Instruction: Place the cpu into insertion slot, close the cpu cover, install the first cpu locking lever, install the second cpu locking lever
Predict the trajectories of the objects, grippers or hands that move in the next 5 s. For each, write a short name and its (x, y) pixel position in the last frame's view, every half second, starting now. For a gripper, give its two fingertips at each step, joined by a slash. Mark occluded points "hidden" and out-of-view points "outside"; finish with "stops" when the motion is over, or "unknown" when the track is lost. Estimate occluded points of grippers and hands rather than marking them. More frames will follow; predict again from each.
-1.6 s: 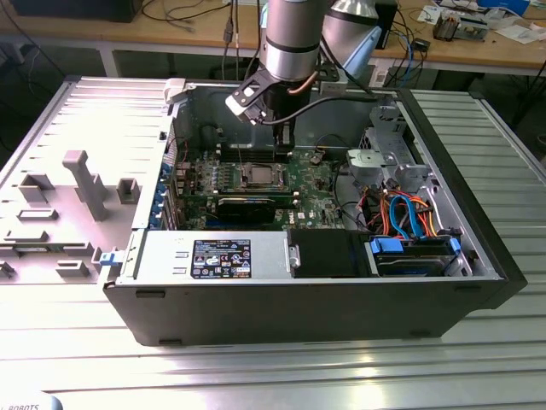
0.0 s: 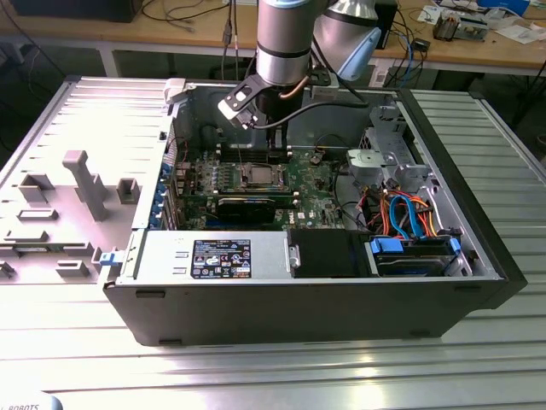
gripper: (273, 163)/(273, 163) (271, 163)/(271, 163) (263, 165)/(263, 165) (254, 167)/(254, 167) (254, 167)/(254, 167) (254, 167)/(254, 167) (254, 167)/(254, 167) (253, 167)/(253, 167) stops

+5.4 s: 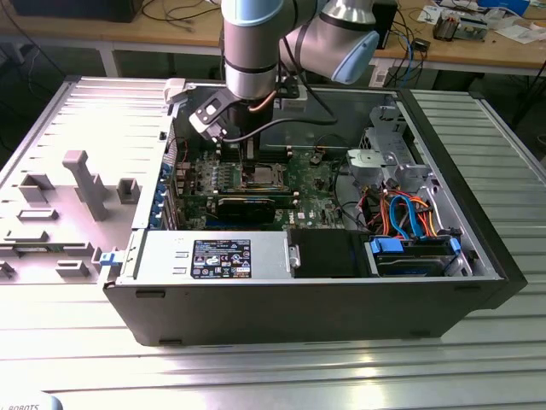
gripper: (249, 172)/(249, 171) (249, 174)/(249, 174) (249, 174)/(248, 174) (249, 172)/(249, 172) (248, 174)/(248, 173) (248, 175)/(248, 175) (250, 173)/(250, 173) (258, 173)/(257, 173) (261, 173)/(261, 173) stops

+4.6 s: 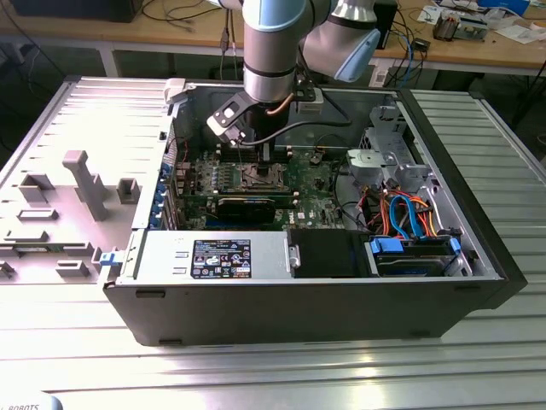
gripper: (262, 173)/(262, 173) (262, 173)/(262, 173) (262, 171)/(262, 171) (263, 165)/(263, 164) (263, 159)/(263, 159) stops

